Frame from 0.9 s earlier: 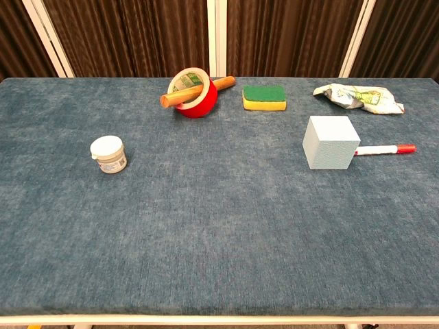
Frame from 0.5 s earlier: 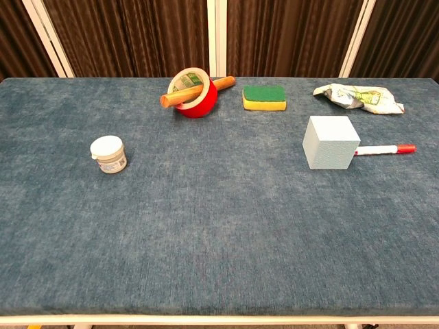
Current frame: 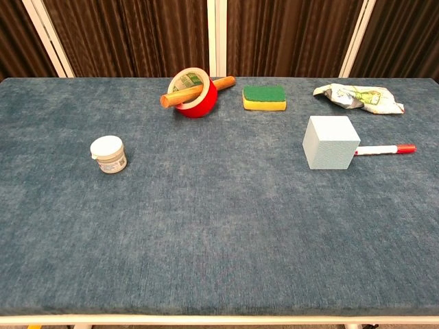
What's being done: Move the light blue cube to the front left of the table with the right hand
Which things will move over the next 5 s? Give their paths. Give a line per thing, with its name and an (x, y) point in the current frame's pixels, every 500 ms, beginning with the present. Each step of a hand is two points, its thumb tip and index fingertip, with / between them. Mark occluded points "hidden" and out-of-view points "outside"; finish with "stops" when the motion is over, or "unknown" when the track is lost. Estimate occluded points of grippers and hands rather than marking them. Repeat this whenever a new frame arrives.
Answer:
light blue cube: (331, 142) (331, 142) (331, 142) (331, 142) (331, 142) (331, 142) (329, 143) (327, 143) (261, 152) (226, 171) (195, 188)
white marker with red cap: (384, 149) (384, 149) (384, 149) (384, 149) (384, 149) (384, 150) (388, 141) (385, 136) (313, 141) (282, 151) (260, 174)
right robot hand: outside (423, 126)/(400, 102) (393, 142)/(378, 128) (381, 150)/(370, 140) (380, 153)/(370, 143) (377, 154)/(370, 146) (383, 145)/(376, 137) (381, 140)/(372, 132) (311, 144)/(303, 137) (281, 156)/(271, 149) (263, 179)/(251, 172)

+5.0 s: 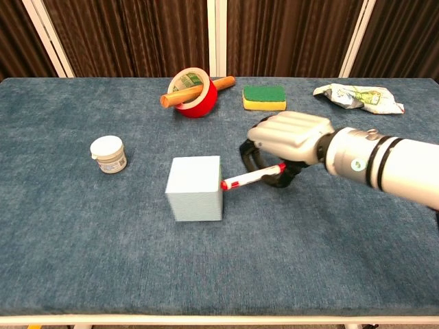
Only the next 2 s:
light blue cube: (195, 188) (147, 196) (121, 201) stops
white marker with red cap: (260, 174) (214, 180) (193, 173) (289, 157) (317, 164)
right robot hand: (263, 179)/(251, 172) (218, 184)/(207, 176) (197, 176)/(188, 169) (291, 160)/(282, 154) (344, 145)/(317, 115)

